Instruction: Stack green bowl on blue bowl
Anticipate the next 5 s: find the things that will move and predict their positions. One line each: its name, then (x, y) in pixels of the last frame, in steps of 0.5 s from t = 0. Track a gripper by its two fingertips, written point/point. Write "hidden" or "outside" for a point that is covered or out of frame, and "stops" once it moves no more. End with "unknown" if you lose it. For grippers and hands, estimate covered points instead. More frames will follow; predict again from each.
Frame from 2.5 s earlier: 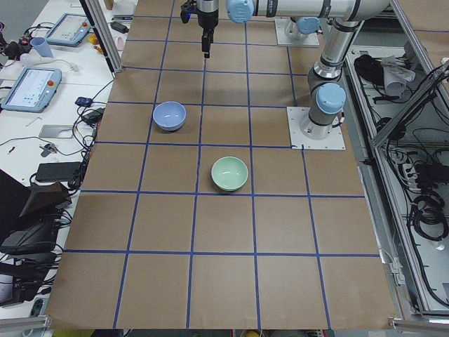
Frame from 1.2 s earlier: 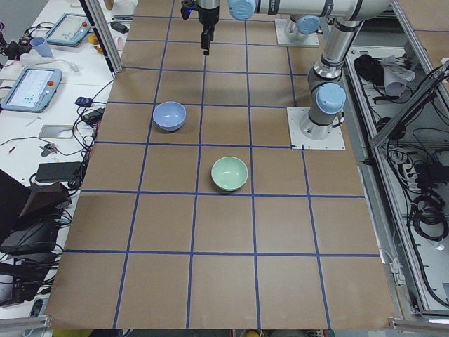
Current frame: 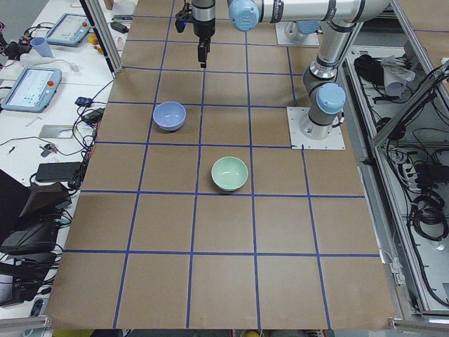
gripper: (203, 67)/(204, 61) (205, 106)/(206, 98) (207, 144)/(209, 135) (215, 174)/(217, 164) (224, 199)/(226, 188) (226, 204)/(228, 192) (226, 204)/(228, 191) (227, 203)/(228, 190) (227, 202)/(228, 189) (228, 200)/(229, 189) (229, 198)/(229, 190)

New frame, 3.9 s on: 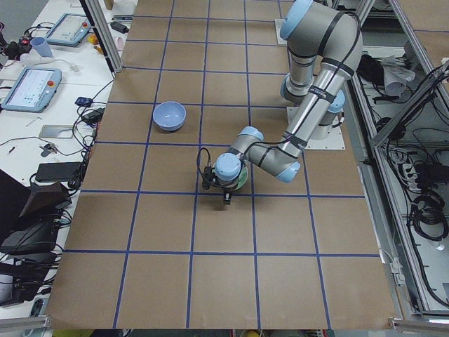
green bowl: (229, 174) (230, 173) (231, 172) (232, 170) (232, 165) (227, 150) (220, 128) (204, 114) (187, 101) (172, 90) (169, 95)
gripper: (227, 203)/(228, 189) (228, 201)/(229, 189) (229, 198)/(229, 190) (230, 196)/(230, 189) (230, 191)/(230, 185) (227, 176)/(227, 170) (219, 152)/(219, 146) (204, 136)/(204, 131) (188, 123)/(188, 118) (174, 111)/(173, 106) (171, 115)/(170, 111)

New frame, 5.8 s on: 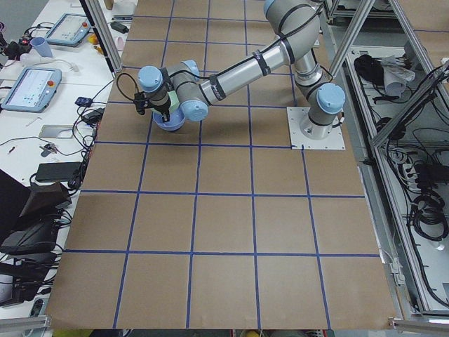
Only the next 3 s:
green bowl: (164, 103) (166, 108) (168, 113) stops
gripper: (166, 121)/(166, 117) (168, 124)/(166, 118) (169, 126)/(167, 118) (178, 102)/(177, 94) (190, 73)/(189, 66) (199, 64)/(198, 57) (203, 58)/(203, 52)

